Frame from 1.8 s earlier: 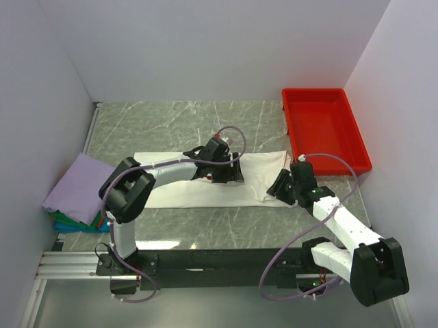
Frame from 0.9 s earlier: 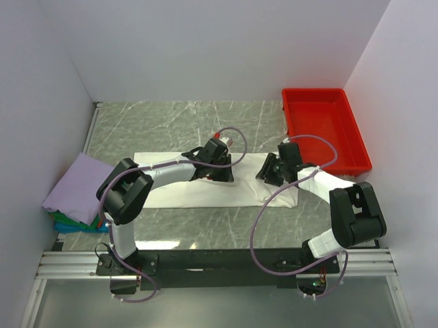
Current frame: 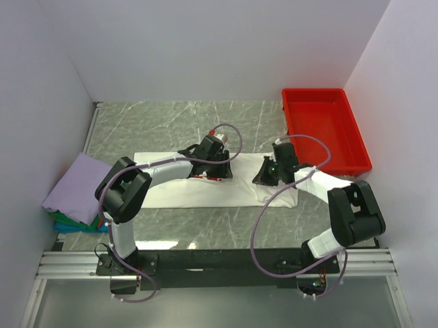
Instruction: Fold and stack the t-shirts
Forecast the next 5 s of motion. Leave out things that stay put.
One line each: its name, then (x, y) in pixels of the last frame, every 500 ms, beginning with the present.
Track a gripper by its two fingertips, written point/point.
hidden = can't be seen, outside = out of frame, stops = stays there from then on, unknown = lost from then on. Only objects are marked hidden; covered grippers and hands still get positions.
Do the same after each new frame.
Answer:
robot's left gripper: (225, 176)/(232, 177) (225, 174)/(234, 174) (231, 168)/(240, 168) (236, 182)/(244, 182) (225, 187)/(232, 188) (221, 189)/(229, 190) (234, 175)/(244, 177) (234, 183)/(245, 187) (236, 183)/(240, 185) (234, 186)/(234, 187) (231, 183)/(232, 183)
robot's right gripper: (253, 181)/(253, 181) (246, 192)/(246, 192) (242, 202)/(242, 202) (249, 201)/(251, 201) (259, 200)/(265, 202) (264, 202)/(271, 205) (268, 206)/(275, 210) (268, 204)/(274, 208) (267, 204)/(272, 207) (268, 206)/(268, 206) (271, 188)/(271, 188)

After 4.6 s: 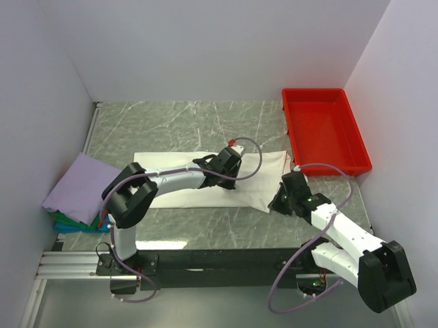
white t-shirt: (209, 180) (212, 180) (212, 180) (212, 180) (212, 180) (212, 180) (212, 180) (211, 179) (211, 178) (215, 182) (220, 186)
robot's left gripper: (234, 185)/(234, 185) (229, 184)/(229, 184) (228, 181)/(229, 181) (219, 175)/(230, 175) (236, 178)/(236, 178) (231, 188)/(231, 188) (215, 175)/(220, 174) (182, 194)/(186, 193) (185, 197)/(188, 196) (213, 204)/(214, 203) (231, 206)/(232, 206)
robot's right gripper: (269, 206)/(269, 206) (271, 182)/(271, 182) (273, 183)/(273, 183) (271, 178)/(280, 181) (262, 180)/(267, 182) (264, 193)/(268, 195) (258, 175)/(266, 179) (247, 174)/(255, 178) (242, 161)/(250, 165) (235, 148)/(243, 150) (219, 144)/(227, 144)

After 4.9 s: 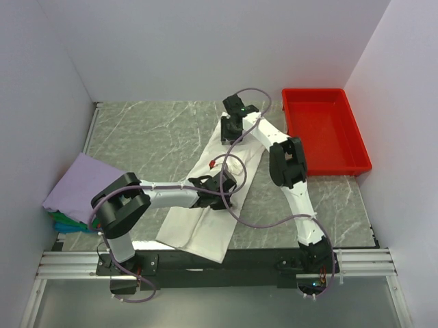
white t-shirt: (220, 185) (220, 187) (220, 187) (220, 187) (228, 178) (234, 174) stops
robot's left gripper: (228, 206)/(230, 206) (233, 203)/(234, 203) (213, 207)/(214, 207) (207, 220)/(208, 220) (226, 209)/(226, 209) (230, 203)/(232, 203) (229, 219)/(230, 219) (224, 227)/(225, 227) (224, 227)/(225, 227) (226, 220)/(229, 221) (224, 232)/(225, 233)
robot's right gripper: (222, 144)/(230, 144) (223, 142)/(232, 142) (236, 146)/(244, 147) (236, 151)/(244, 152) (236, 135)/(243, 136) (239, 127)/(249, 129) (239, 122)/(249, 125) (238, 131)/(248, 134) (237, 128)/(246, 130) (239, 123)/(250, 126) (253, 145)/(263, 149)

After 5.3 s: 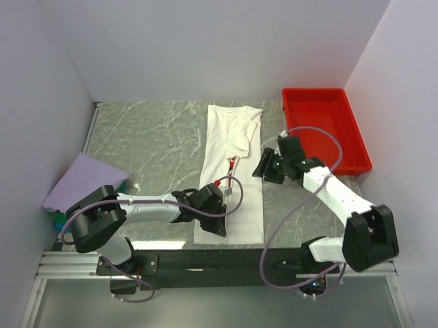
white t-shirt: (232, 176) (232, 176) (232, 176) (232, 176) (232, 176) (232, 176) (232, 175) (233, 164) (232, 157) (233, 153) (233, 151)
robot's left gripper: (224, 234)/(225, 235) (221, 234)/(225, 235) (195, 216)/(208, 214) (191, 232)/(201, 230) (192, 238)/(200, 236) (198, 238)/(199, 238) (203, 241)/(203, 241) (211, 204)/(211, 204) (209, 176)/(209, 176) (212, 165)/(212, 165) (211, 154)/(211, 154)
robot's right gripper: (253, 174)/(264, 178) (256, 205)/(265, 208) (259, 228)/(267, 232) (259, 238)/(266, 242) (259, 241)/(264, 244) (261, 241)/(262, 242) (260, 240)/(260, 240) (257, 204)/(257, 204) (255, 173)/(255, 173) (260, 163)/(260, 163) (260, 156)/(260, 156)

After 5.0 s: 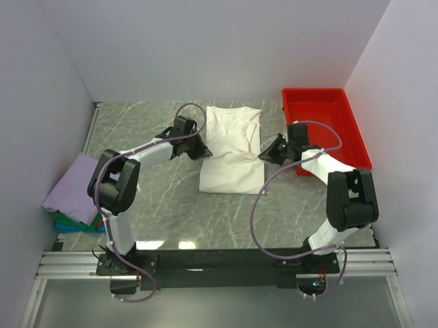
white t-shirt: (233, 151) (233, 150) (233, 150) (233, 150) (233, 149) (233, 148) (233, 147) (229, 156) (225, 166) (221, 174) (218, 178)
robot's left gripper: (211, 154)/(211, 154) (210, 149)/(210, 149) (201, 148)/(210, 142) (217, 154)/(217, 154) (217, 160)/(217, 160) (214, 163)/(214, 163) (214, 145)/(214, 145) (210, 153)/(210, 153) (200, 171)/(200, 171) (190, 187)/(190, 187) (193, 181)/(193, 181)
robot's right gripper: (260, 156)/(260, 156) (261, 153)/(261, 153) (261, 148)/(269, 155) (238, 146)/(245, 148) (230, 150)/(237, 151) (230, 147)/(237, 148) (230, 146)/(237, 148) (227, 150)/(235, 151) (222, 169)/(230, 169) (207, 192)/(216, 191) (221, 188)/(229, 188)

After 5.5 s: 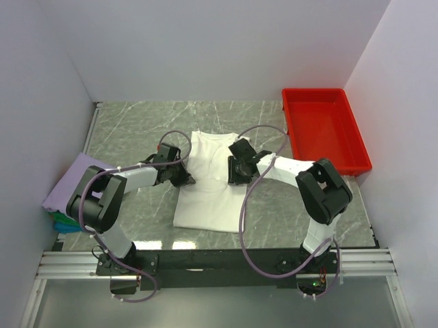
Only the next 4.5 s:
robot's left gripper: (194, 181)/(194, 181) (191, 179)/(191, 179) (186, 168)/(186, 167) (179, 187)/(182, 184) (183, 212)/(185, 210) (174, 225)/(176, 224) (168, 224)/(176, 217) (172, 221)/(176, 218) (178, 222)/(178, 222) (181, 227)/(181, 227)
robot's right gripper: (230, 183)/(237, 183) (232, 176)/(238, 176) (239, 167)/(246, 168) (238, 198)/(244, 199) (232, 218)/(238, 219) (237, 230)/(243, 231) (240, 229)/(246, 231) (237, 226)/(242, 228) (243, 226)/(243, 226) (249, 232)/(249, 232)

